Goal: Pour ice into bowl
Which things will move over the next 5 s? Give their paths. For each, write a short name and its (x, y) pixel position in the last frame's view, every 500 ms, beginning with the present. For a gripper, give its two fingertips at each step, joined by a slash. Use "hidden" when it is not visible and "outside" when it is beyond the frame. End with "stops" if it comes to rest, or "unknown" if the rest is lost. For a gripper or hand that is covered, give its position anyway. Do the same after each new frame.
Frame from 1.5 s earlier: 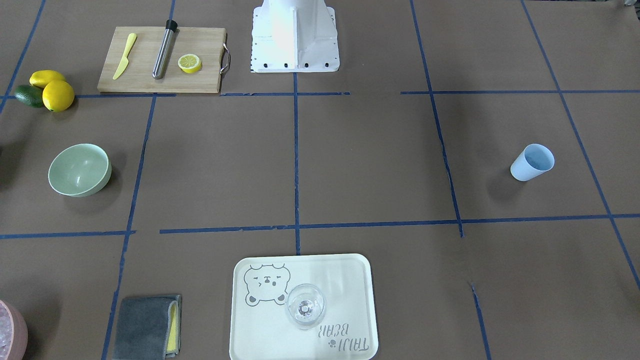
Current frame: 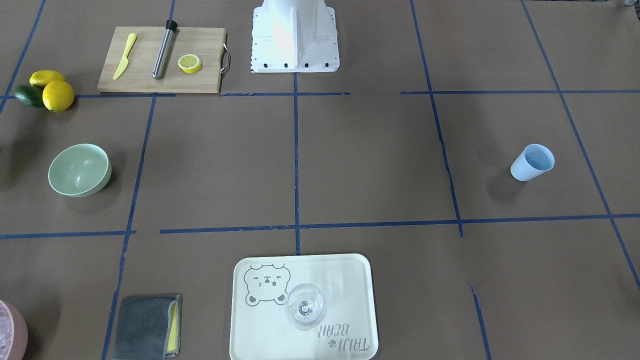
pale green bowl: (80, 170) (80, 170) (80, 170) (80, 170) (79, 167) (101, 164) (144, 159) (187, 154) (277, 136) (315, 134) (346, 135)
robot's left gripper: outside outside/(607, 122) (605, 123)/(568, 117) (609, 120)/(571, 114) (606, 121)/(566, 117) (565, 125)/(529, 123) (547, 124)/(512, 123) (551, 129)/(517, 129) (558, 135)/(524, 136) (543, 150)/(510, 151) (540, 160)/(507, 162)
robot's right gripper: outside (39, 164)/(9, 164) (69, 162)/(39, 160) (74, 162)/(51, 161) (74, 162)/(56, 161) (68, 160)/(66, 160) (87, 155)/(85, 155) (171, 154)/(169, 153) (261, 134)/(259, 134) (302, 129)/(300, 129) (325, 132)/(324, 131)

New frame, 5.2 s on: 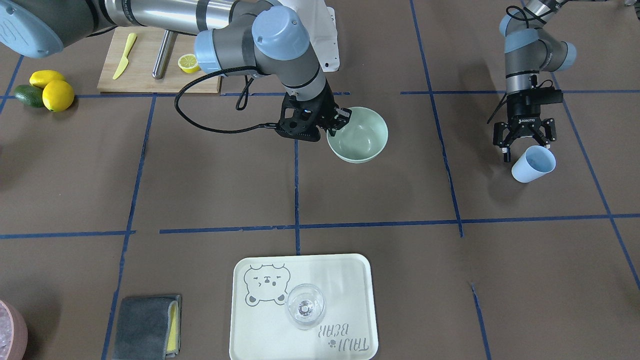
pale green bowl: (357, 135) (365, 135) (372, 134) (373, 137) (371, 141) (369, 146) stops
light blue cup: (533, 164) (534, 165) (535, 166) (535, 167) (533, 169) (530, 172) (522, 164) (510, 153) (496, 141) (470, 126) (454, 121)
robot's left gripper: (542, 160)/(509, 162) (543, 161)/(510, 163) (553, 165)/(520, 169) (545, 173)/(512, 176) (548, 176)/(517, 180) (541, 183)/(516, 186) (533, 180)/(506, 180) (530, 171)/(503, 170) (508, 156)/(482, 155) (482, 142)/(455, 141) (456, 140)/(429, 138)
robot's right gripper: (334, 133)/(332, 133) (344, 133)/(342, 133) (350, 132)/(349, 132) (348, 135)/(347, 135) (351, 137)/(344, 135) (365, 136)/(334, 131) (364, 136)/(329, 132) (320, 138)/(286, 135) (306, 144)/(273, 140) (301, 146)/(268, 141) (299, 148)/(266, 143)

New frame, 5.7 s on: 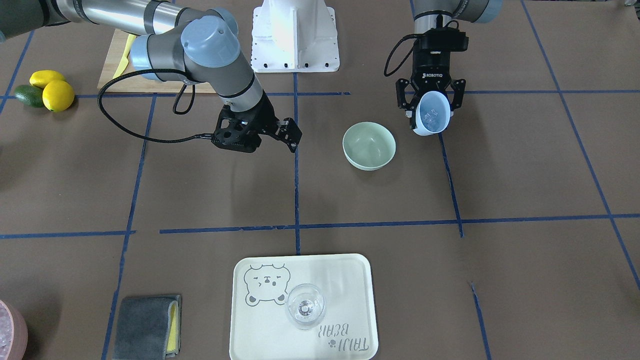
light blue cup: (431, 114) (415, 123) (409, 126) (410, 126) (410, 126) (412, 126) (414, 125) (417, 125) (421, 124) stops
ice cubes: (427, 119) (411, 128) (406, 131) (408, 132) (410, 133) hidden hidden hidden hidden hidden hidden
robot's left gripper: (443, 131)/(415, 131) (425, 143)/(399, 144) (421, 143)/(395, 144) (420, 141)/(393, 143) (427, 141)/(399, 145) (429, 137)/(403, 144) (431, 134)/(410, 145) (428, 132)/(414, 144) (429, 129)/(422, 142) (428, 126)/(427, 140) (428, 126)/(428, 139)
robot's right gripper: (293, 150)/(261, 145) (293, 150)/(260, 145) (292, 150)/(260, 145) (293, 150)/(260, 145) (293, 149)/(261, 144) (294, 149)/(261, 144) (286, 147)/(253, 142) (278, 143)/(246, 139) stops

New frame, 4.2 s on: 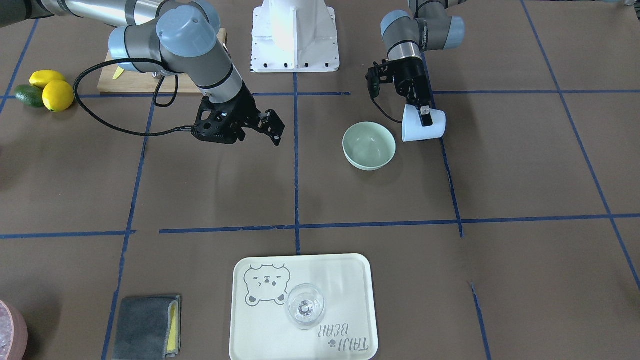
light blue cup: (423, 124) (423, 123) (424, 123) (424, 122) (423, 121) (426, 118) (431, 115) (444, 116) (475, 124) (494, 125) (517, 131)
robot's left gripper: (429, 128)/(425, 141) (428, 126)/(428, 139) (428, 126)/(429, 139) (427, 125)/(429, 138) (428, 122)/(428, 136) (426, 127)/(425, 137) (426, 119)/(420, 126) (453, 130)/(439, 133) (487, 142)/(466, 141) (509, 144)/(480, 140) (530, 150)/(500, 147)
robot's right gripper: (277, 143)/(245, 139) (277, 143)/(245, 139) (278, 143)/(245, 139) (277, 143)/(245, 139) (278, 142)/(246, 138) (279, 141)/(247, 138) (281, 141)/(249, 137) (284, 139)/(252, 136) (288, 137)/(255, 134) (295, 133)/(262, 131) (305, 129)/(272, 128)

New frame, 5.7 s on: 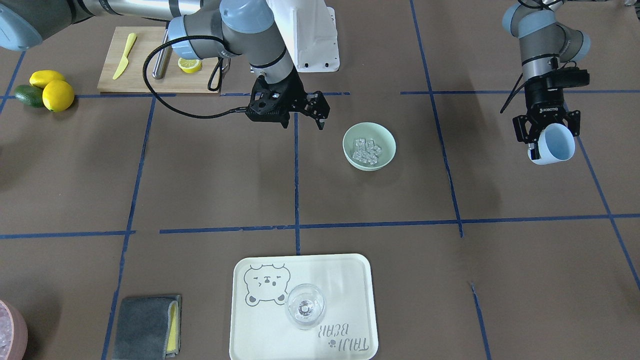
light blue cup: (552, 144) (534, 146) (522, 148) stops
robot's left gripper: (564, 157)/(537, 160) (533, 157)/(509, 157) (534, 162)/(511, 163) (534, 163)/(512, 165) (534, 163)/(511, 165) (536, 160)/(505, 163) (536, 159)/(503, 161) (534, 158)/(502, 159) (541, 155)/(508, 157) (544, 152)/(511, 154) (546, 145)/(513, 146)
robot's right gripper: (321, 127)/(288, 126) (321, 127)/(289, 126) (321, 127)/(289, 126) (322, 127)/(289, 126) (321, 127)/(288, 126) (321, 127)/(288, 126) (321, 127)/(288, 126) (321, 127)/(288, 126) (330, 124)/(298, 123) (354, 141)/(321, 139) (357, 147)/(325, 145)

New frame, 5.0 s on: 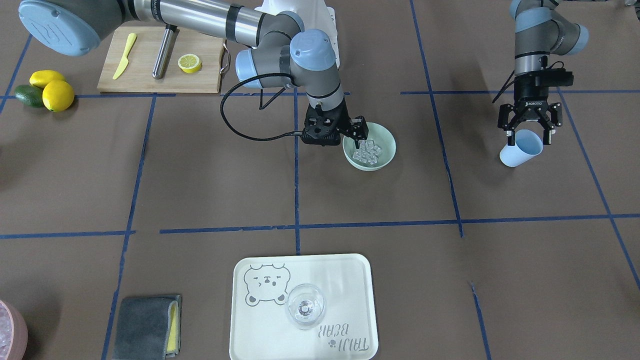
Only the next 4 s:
pale green bowl: (369, 146) (369, 146) (366, 144) (367, 140) (374, 136) (331, 146) (276, 159) (208, 169) (110, 171)
ice cubes: (366, 151) (366, 151) (364, 149) (365, 145) (371, 142) (330, 151) (277, 163) (213, 173) (121, 175)
robot's left gripper: (546, 145)/(513, 146) (550, 135)/(517, 135) (553, 130)/(517, 129) (565, 129)/(527, 128) (582, 127)/(540, 124) (614, 150)/(565, 143) outside/(594, 150) (638, 162)/(589, 151) (632, 159)/(586, 148)
robot's right gripper: (357, 146)/(326, 144) (358, 143)/(327, 141) (351, 145)/(333, 144) (345, 144)/(342, 144) (352, 139)/(350, 139) (327, 146)/(325, 146) (270, 164)/(267, 164) (194, 175)/(191, 175) (93, 175)/(90, 175)

